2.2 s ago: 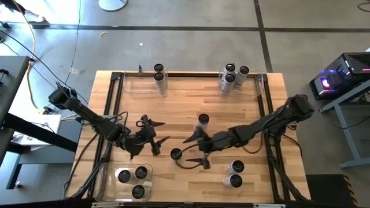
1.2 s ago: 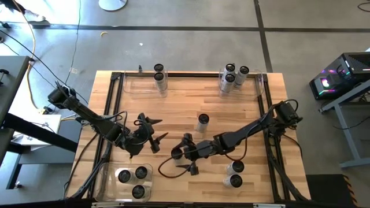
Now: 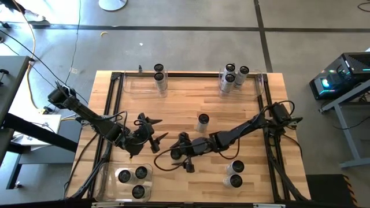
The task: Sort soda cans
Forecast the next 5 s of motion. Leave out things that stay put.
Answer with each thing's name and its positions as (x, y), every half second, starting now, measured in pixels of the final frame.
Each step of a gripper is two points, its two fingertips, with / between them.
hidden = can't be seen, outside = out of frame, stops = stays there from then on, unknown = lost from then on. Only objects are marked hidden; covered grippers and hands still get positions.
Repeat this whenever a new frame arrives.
silver can with black top: (176, 155) (176, 155) (183, 144) (223, 112) (249, 87) (243, 85) (240, 85) stops
robot's left gripper: (163, 121)/(168, 133) (163, 121)/(168, 133) (162, 121)/(168, 133) (160, 121)/(166, 132) (161, 119)/(167, 130) (161, 119)/(167, 130) (161, 119)/(167, 130) (161, 119)/(167, 130) (165, 120)/(171, 131) (190, 116)/(195, 128) (200, 115)/(202, 128)
robot's right gripper: (172, 165)/(170, 149) (172, 165)/(170, 150) (174, 151)/(175, 140) (220, 99)/(228, 91) (246, 79)/(255, 76) (240, 75)/(248, 73) (234, 79)/(243, 75) (233, 77)/(244, 73) (229, 81)/(237, 76) (221, 108)/(226, 97) (223, 110)/(229, 99)

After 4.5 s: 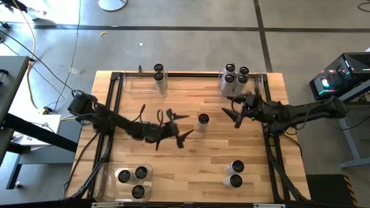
silver can with black top: (202, 123) (203, 123) (203, 123) (199, 117) (183, 100) (156, 78) (145, 72) (148, 74) (147, 76) stops
robot's left gripper: (190, 116)/(195, 128) (200, 115)/(202, 128) (203, 112)/(206, 124) (207, 116)/(209, 125) (187, 91)/(190, 101) (141, 55)/(150, 60) (141, 61)/(149, 64) (144, 64)/(152, 66) (144, 63)/(154, 67) (144, 63)/(154, 70) (176, 102)/(179, 115)
robot's right gripper: (221, 108)/(226, 97) (223, 110)/(229, 99) (223, 110)/(229, 100) (223, 110)/(229, 100) (224, 112)/(229, 102) (224, 112)/(229, 102) (224, 111)/(230, 101) (224, 111)/(230, 101) (224, 111)/(230, 102) (222, 118)/(226, 107) (228, 144)/(225, 130)

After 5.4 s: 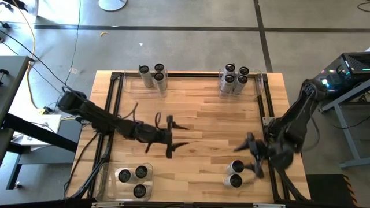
silver can with black top: (233, 181) (233, 181) (233, 181) (231, 180) (223, 176) (213, 166) (194, 142) (191, 143) stops
robot's left gripper: (189, 129)/(189, 142) (190, 128)/(192, 140) (190, 127)/(192, 140) (190, 128)/(192, 140) (190, 127)/(192, 140) (178, 122)/(182, 134) (166, 120)/(171, 131) (165, 122)/(170, 133) (174, 128)/(179, 139) (184, 136)/(186, 150) (190, 134)/(194, 147)
robot's right gripper: (236, 167)/(234, 153) (238, 198)/(233, 181) (236, 188)/(232, 173) (235, 188)/(230, 173) (234, 186)/(230, 175) (212, 172)/(210, 161) (191, 147)/(191, 137) (186, 149)/(186, 135) (207, 141)/(211, 126) (220, 149)/(225, 136) (220, 149)/(225, 136)

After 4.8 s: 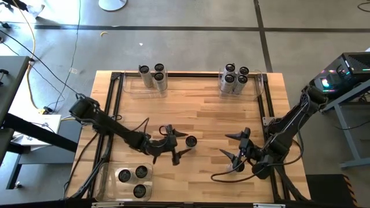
silver can with black top: (191, 144) (191, 144) (187, 138) (154, 103) (139, 85) (145, 84) (148, 84) stops
robot's left gripper: (188, 135)/(192, 149) (192, 135)/(196, 147) (192, 133)/(195, 142) (147, 86)/(155, 94) (134, 75)/(142, 78) (142, 76)/(150, 80) (145, 78)/(154, 82) (144, 76)/(154, 81) (149, 75)/(160, 84) (150, 89)/(160, 100) (149, 91)/(159, 102)
robot's right gripper: (220, 149)/(225, 136) (220, 150)/(225, 136) (220, 150)/(225, 136) (219, 149)/(225, 135) (218, 148)/(224, 135) (218, 148)/(224, 135) (218, 148)/(224, 135) (218, 148)/(224, 135) (233, 172)/(230, 155) (235, 168)/(237, 153) (233, 168)/(235, 153)

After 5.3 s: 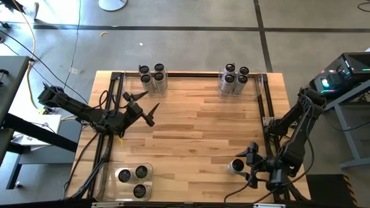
silver can with black top: (235, 166) (235, 165) (214, 158) (182, 143) (175, 147) (174, 148) (174, 148) (175, 148) (174, 148) (166, 157) (134, 194)
robot's left gripper: (149, 92)/(159, 103) (151, 94)/(160, 105) (155, 103)/(163, 115) (163, 124)/(168, 137) (166, 132)/(168, 146) (167, 138)/(168, 152) (172, 139)/(171, 153) (179, 139)/(179, 152) (181, 139)/(181, 149) (174, 149)/(171, 162) (141, 189)/(137, 205)
robot's right gripper: (234, 172)/(235, 157) (232, 172)/(234, 158) (212, 164)/(213, 154) (181, 149)/(181, 140) (175, 153)/(175, 140) (186, 156)/(187, 141) (198, 161)/(204, 145) (198, 159)/(204, 143) (199, 155)/(205, 140) (201, 134)/(211, 122) (206, 130)/(217, 117)

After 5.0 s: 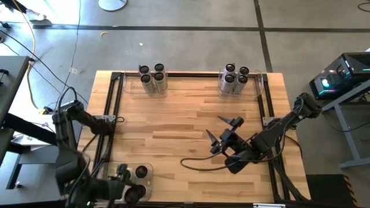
silver can with black top: (134, 194) (120, 183) (124, 182) (120, 185) (123, 176) (123, 172) (121, 174) stops
silver can with black top: (127, 176) (129, 170) (134, 168) stops
silver can with black top: (142, 191) (138, 185) (135, 192) (135, 190) stops
robot's left gripper: (141, 189)/(137, 205) (126, 177)/(124, 191) (130, 175)/(129, 189) (125, 179)/(124, 193) (127, 167)/(129, 179) (127, 161)/(131, 173) (125, 159)/(129, 173) (129, 156)/(132, 171) (129, 158)/(131, 173) (128, 152)/(131, 168) (128, 152)/(131, 168)
robot's right gripper: (206, 130)/(217, 117) (206, 138)/(215, 125) (206, 139)/(215, 125) (205, 140)/(215, 126) (205, 140)/(214, 127) (205, 141)/(214, 127) (205, 141)/(214, 127) (196, 187)/(186, 172) (172, 194)/(162, 188) (157, 192)/(151, 187) (156, 188)/(152, 184)

